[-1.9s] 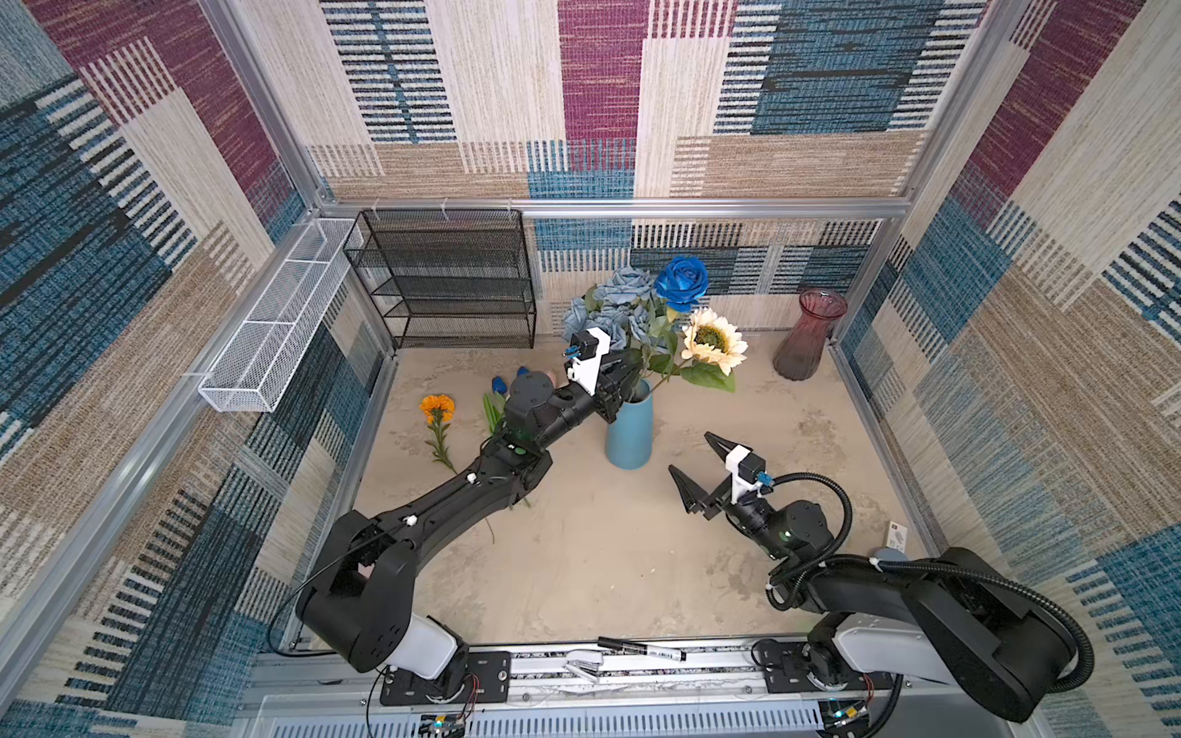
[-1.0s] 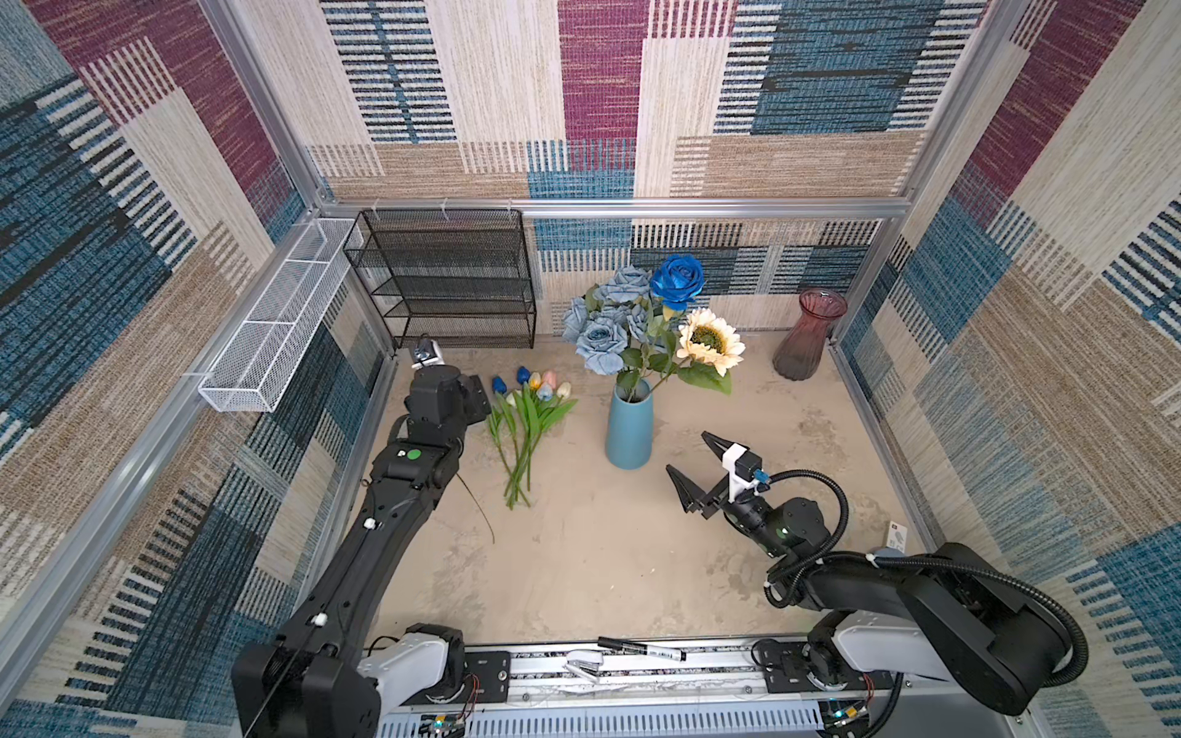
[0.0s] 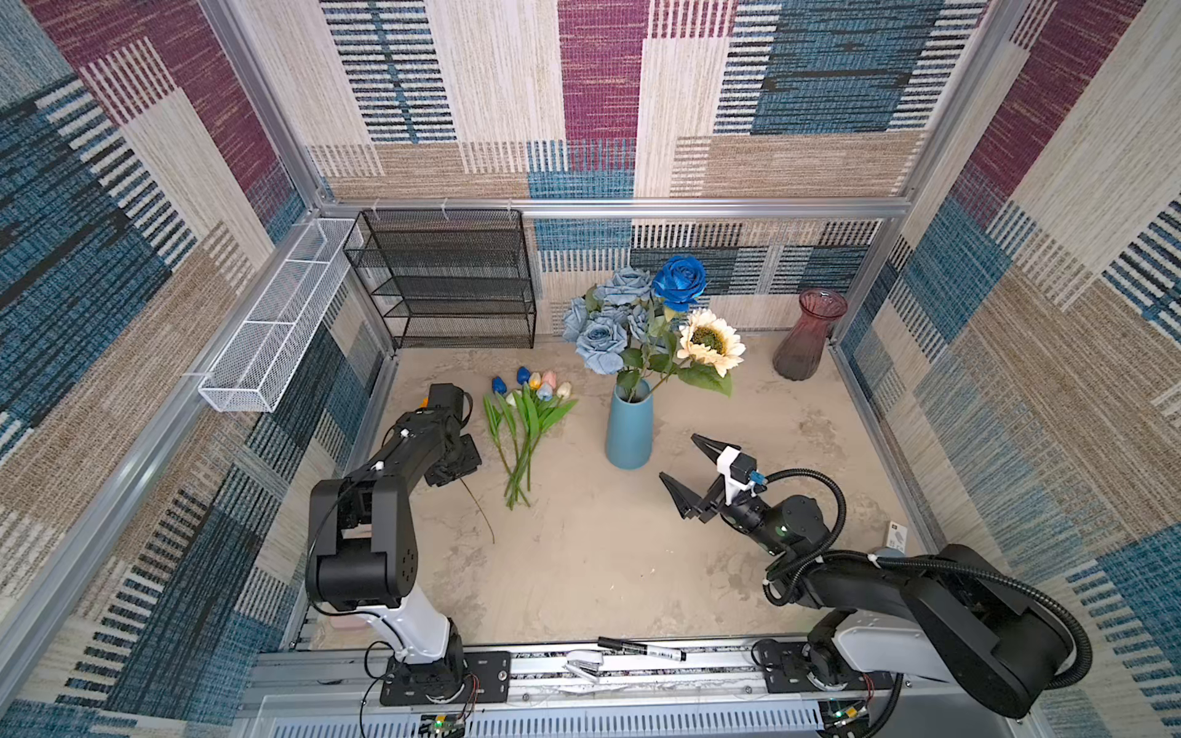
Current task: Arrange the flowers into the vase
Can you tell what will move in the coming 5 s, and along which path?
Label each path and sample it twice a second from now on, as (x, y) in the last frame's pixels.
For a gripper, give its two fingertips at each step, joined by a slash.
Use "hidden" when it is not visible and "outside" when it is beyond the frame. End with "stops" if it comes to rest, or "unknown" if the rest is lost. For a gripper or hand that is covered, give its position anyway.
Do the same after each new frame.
orange marigold flower: (447, 448) (445, 451) (445, 453) (445, 454) (449, 453) (454, 450) (475, 387) (529, 334) (572, 302) (600, 300) (619, 310)
robot's left gripper: (448, 477)/(464, 470) (449, 483)/(460, 478) (451, 479)/(452, 479) (444, 468)/(446, 467) (442, 485)/(454, 480) (450, 478)/(451, 477) (462, 448)/(463, 448) (532, 381)/(533, 382) (596, 341)/(596, 342) (620, 335)/(621, 336) (622, 340)/(623, 341)

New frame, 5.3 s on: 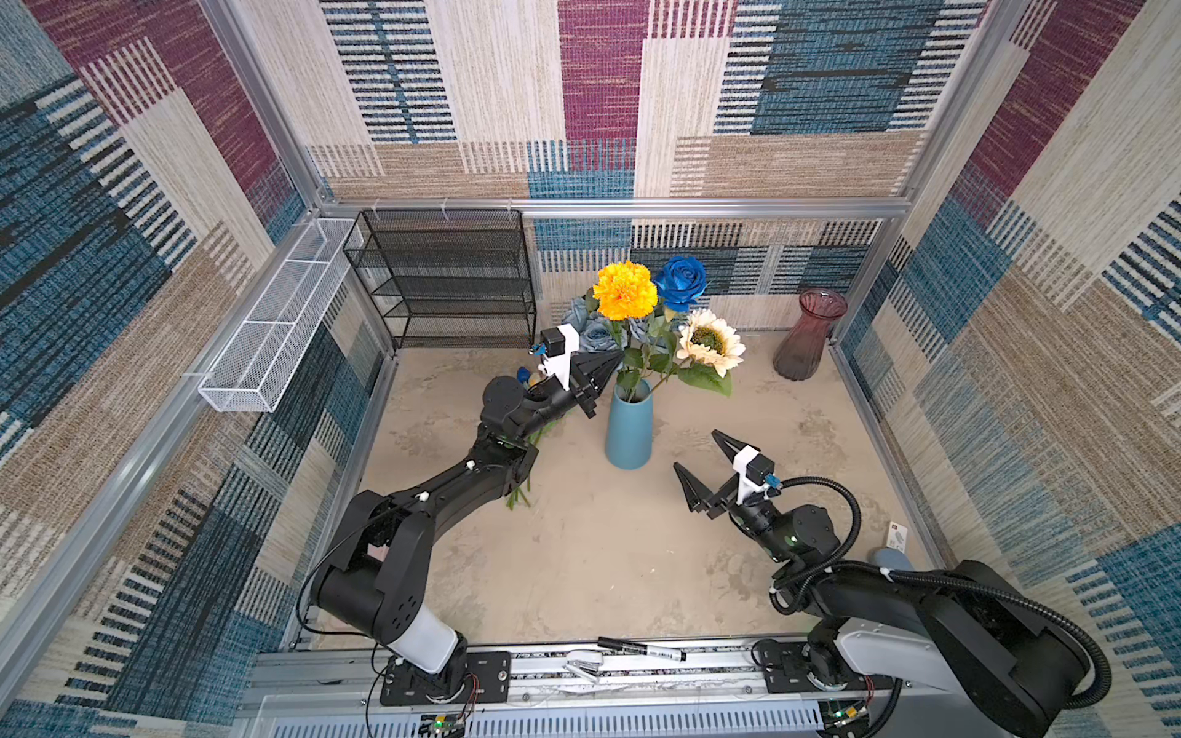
orange marigold flower: (626, 315) (620, 326) (619, 327) (627, 338) (627, 359) (625, 381) (616, 396) (610, 396) (601, 398) (595, 395) (594, 378)
robot's left gripper: (622, 353)/(623, 354) (615, 362)/(616, 363) (617, 364)/(618, 365) (626, 376)/(627, 376) (622, 390)/(623, 391) (620, 381)/(627, 387) (607, 384)/(617, 394) (561, 405)/(582, 422) (551, 423)/(582, 449) (547, 424)/(579, 447) (538, 425)/(571, 446)
robot's right gripper: (676, 464)/(712, 433) (676, 464)/(712, 433) (674, 465)/(710, 434) (674, 465)/(711, 434) (673, 465)/(709, 434) (672, 464)/(708, 434) (660, 454)/(697, 423) (632, 443)/(666, 411) (620, 416)/(653, 391) (610, 413)/(642, 385) (611, 408)/(634, 385)

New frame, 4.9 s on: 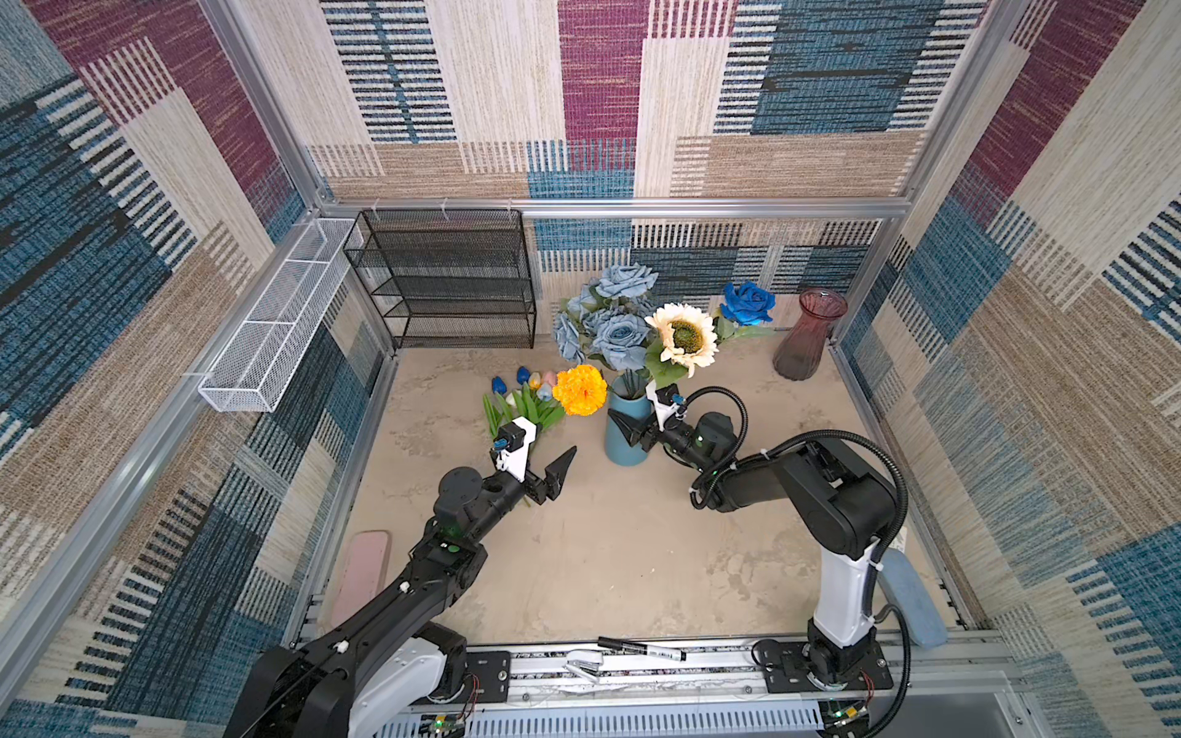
orange marigold flower: (590, 393) (605, 338) (578, 312) (568, 295) (567, 293) (578, 288) (577, 288) (577, 286) stops
blue ceramic vase with bouquet: (627, 421) (635, 391) (622, 352) (614, 340) (613, 338) (613, 338) (614, 338) stops
robot's left gripper: (541, 426)/(574, 448) (525, 425)/(560, 443) (520, 428)/(556, 446) (522, 436)/(557, 455) (518, 437)/(554, 455) (517, 435)/(554, 453) (514, 433)/(553, 451) (511, 430)/(553, 448) (510, 429)/(552, 447) (516, 427)/(559, 447) (532, 414)/(575, 446)
robot's right gripper: (612, 408)/(635, 385) (617, 374)/(641, 352) (605, 336)/(627, 315) (595, 320)/(616, 299) (596, 320)/(617, 300) (595, 322)/(620, 298) (596, 328)/(623, 303) (603, 337)/(630, 311) (612, 341)/(639, 317) (632, 346)/(660, 323) (723, 331)/(763, 320)

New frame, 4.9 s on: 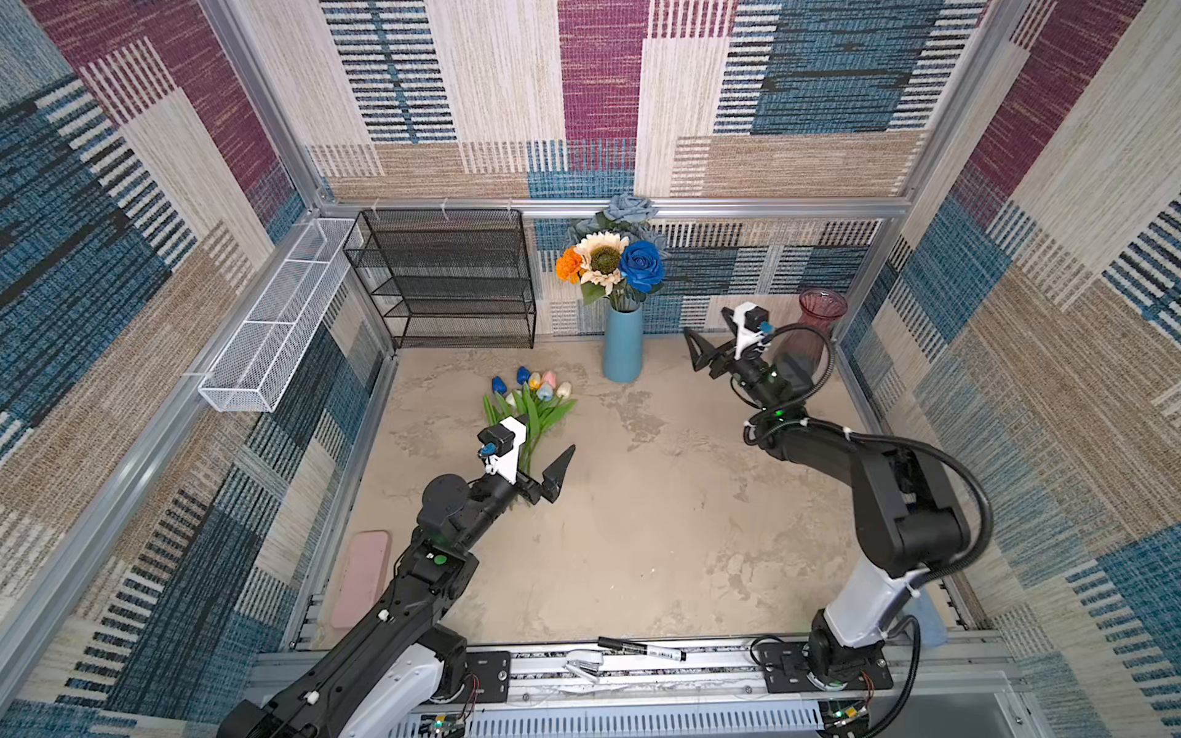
red glass vase: (808, 334) (808, 334) (808, 334) (808, 334) (807, 334) (799, 349) (743, 385) (677, 440) (644, 459) stops
robot's left gripper: (528, 417)/(572, 446) (538, 417)/(580, 447) (538, 415)/(580, 445) (537, 406)/(580, 437) (538, 401)/(581, 431) (528, 401)/(574, 425) (518, 403)/(565, 420) (514, 404)/(561, 416) (510, 407)/(555, 414) (494, 415)/(539, 416) (465, 425)/(500, 417)
robot's right gripper: (688, 329)/(725, 311) (798, 368)/(844, 371) (799, 335)/(844, 329) (797, 314)/(839, 307) (795, 314)/(823, 308) (788, 327)/(815, 320) (725, 369)/(749, 354) (660, 431)/(676, 407) (619, 457)/(634, 431) (609, 455)/(632, 416) (632, 456)/(661, 416)

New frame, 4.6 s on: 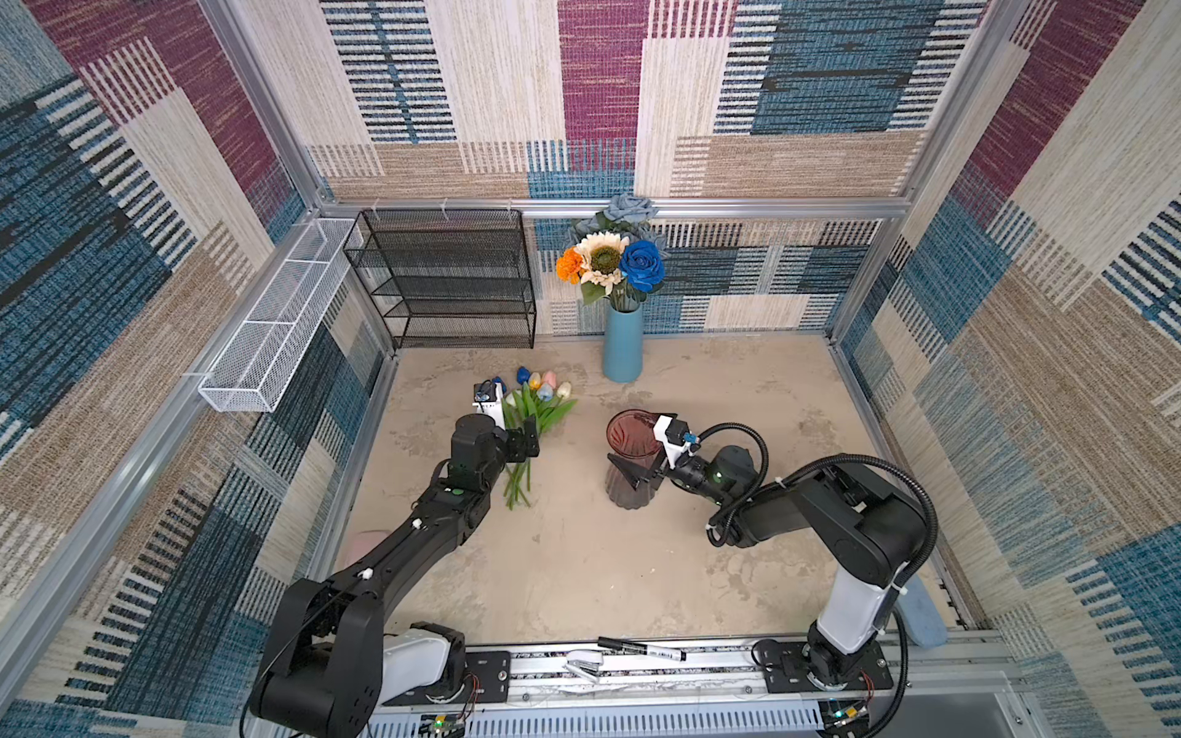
white tulip: (513, 441) (513, 441) (513, 441) (513, 441) (513, 441) (513, 441) (510, 441) (505, 442) (495, 439) (482, 414) (496, 394)
blue tulip: (509, 430) (509, 430) (509, 430) (509, 430) (509, 430) (509, 430) (509, 430) (509, 430) (506, 425) (497, 399) (498, 447)
robot's left gripper: (489, 418)/(534, 418) (466, 432)/(498, 423) (471, 433)/(501, 425) (466, 436)/(500, 427) (467, 442)/(502, 432) (481, 445)/(501, 439) (492, 461)/(506, 458) (494, 456)/(499, 455) (486, 456)/(487, 456) (471, 438)/(472, 438) (481, 421)/(482, 421)
robot's right gripper: (609, 454)/(634, 414) (636, 454)/(667, 413) (633, 456)/(653, 427) (607, 448)/(627, 416) (615, 462)/(641, 422) (650, 460)/(682, 417) (664, 473)/(699, 434) (665, 478)/(699, 440) stops

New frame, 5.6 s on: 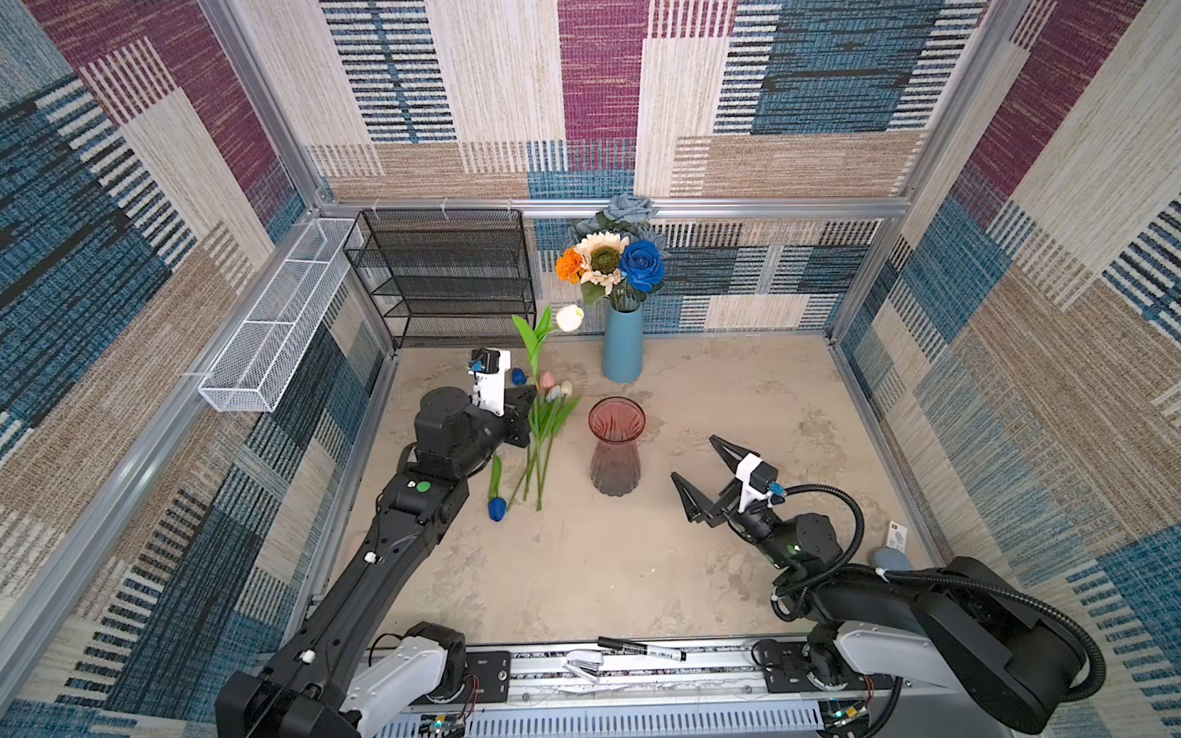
white tulip: (544, 358) (618, 350) (626, 365) (616, 419) (613, 421) (620, 441) (622, 454) stops
robot's left gripper: (535, 389)/(536, 389) (614, 362)/(614, 363) (618, 371)/(619, 372) (606, 398)/(616, 406) (607, 395)/(619, 407) (607, 405)/(628, 439) (592, 416)/(609, 446) (513, 376)/(543, 400) (487, 416)/(504, 418) (522, 450)/(534, 451) (528, 458)/(540, 460)

